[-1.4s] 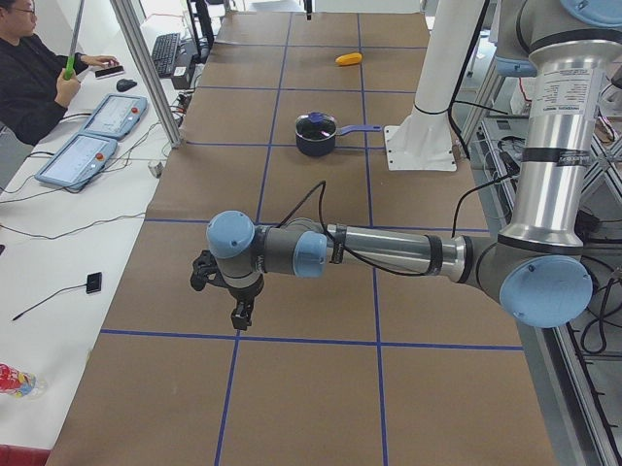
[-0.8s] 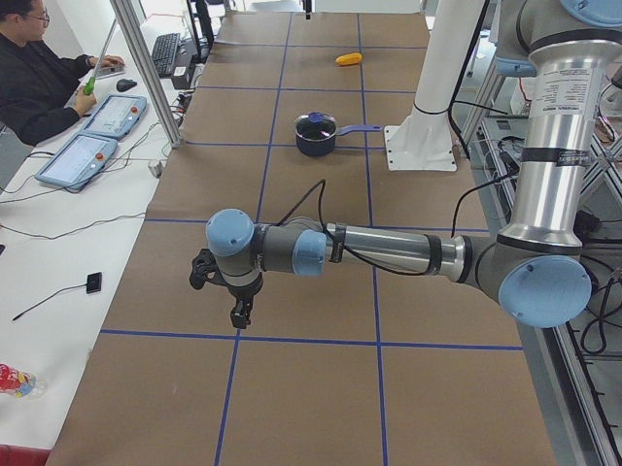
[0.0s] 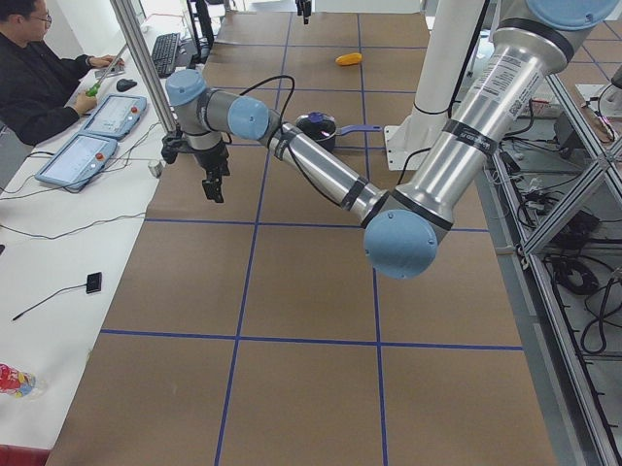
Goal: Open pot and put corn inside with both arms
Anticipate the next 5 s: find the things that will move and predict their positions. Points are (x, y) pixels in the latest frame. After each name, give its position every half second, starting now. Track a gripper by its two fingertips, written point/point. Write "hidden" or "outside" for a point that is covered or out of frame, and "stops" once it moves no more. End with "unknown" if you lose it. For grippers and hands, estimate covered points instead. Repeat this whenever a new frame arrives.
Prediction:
robot's left gripper: (220, 205)/(226, 180) (240, 158)/(244, 138) (258, 135)/(262, 117) (273, 124)/(279, 108) (286, 121)/(293, 106) stops
robot's right gripper: (307, 23)/(302, 14) (318, 30)/(311, 24) (331, 34)/(323, 27) (341, 42)/(332, 35) (347, 47)/(338, 40) (352, 51)/(342, 45) (356, 55)/(346, 49) (358, 57)/(349, 50) (358, 58)/(351, 52) stops

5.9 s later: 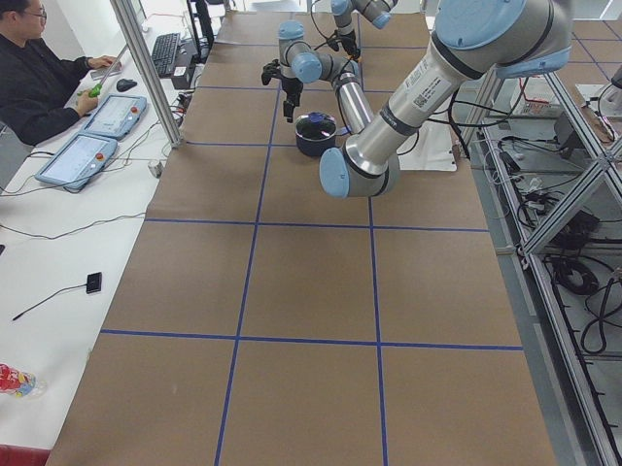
robot's left gripper: (290, 122)/(297, 108) (292, 123)/(298, 109) (302, 123)/(308, 109) (310, 123)/(317, 108) (311, 124)/(319, 110) (312, 126)/(319, 112) (315, 126)/(322, 114) (317, 126)/(323, 114) (318, 126)/(323, 116) (317, 124)/(322, 115) (311, 121)/(316, 111)
robot's right gripper: (358, 62)/(354, 59) (354, 63)/(350, 60) (345, 66)/(341, 64) (338, 68)/(334, 66) (336, 69)/(332, 66) (337, 69)/(332, 66) (337, 70)/(333, 67) (337, 70)/(333, 67) (337, 70)/(332, 68) (333, 73)/(329, 70) (324, 76)/(319, 74)

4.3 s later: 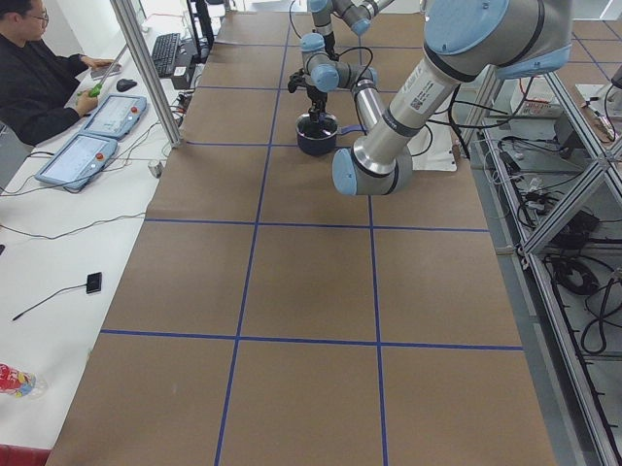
glass lid with blue knob: (317, 124) (313, 122) (307, 124) (298, 133) (289, 146) (281, 163) (274, 183) (273, 202) (276, 219) (280, 237) (280, 240)
robot's left gripper: (318, 125)/(322, 116) (314, 123)/(319, 113) (306, 123)/(312, 113) (296, 134)/(303, 123) (287, 148)/(295, 138) (276, 168)/(286, 157) (269, 192)/(279, 181) (269, 218)/(280, 206) (274, 236)/(285, 224) (276, 240)/(287, 228) (277, 242)/(287, 229)
robot's right gripper: (335, 72)/(331, 69) (328, 75)/(324, 72) (320, 79)/(316, 76) (323, 88)/(318, 86) (324, 103)/(319, 100) (325, 116)/(320, 113) (327, 117)/(317, 111) (320, 111)/(310, 105) (313, 106)/(304, 99) stops

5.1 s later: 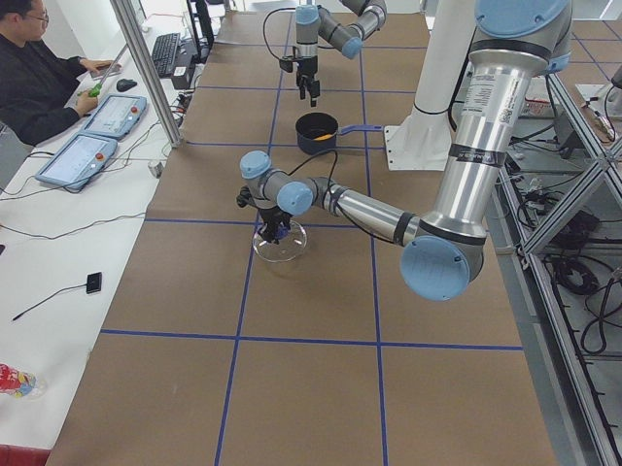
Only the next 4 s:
robot's left gripper: (277, 242)/(287, 230) (276, 245)/(287, 232) (275, 243)/(287, 229) (272, 242)/(288, 223) (253, 238)/(268, 217) (233, 249)/(248, 225) (233, 276)/(249, 250) (234, 300)/(250, 271) (248, 318)/(261, 287)
robot's right gripper: (313, 106)/(303, 99) (313, 106)/(303, 99) (312, 106)/(303, 99) (310, 104)/(301, 97) (292, 86)/(284, 79) (288, 75)/(281, 67) (283, 47)/(279, 40) (288, 17)/(286, 9) (309, 9)/outside

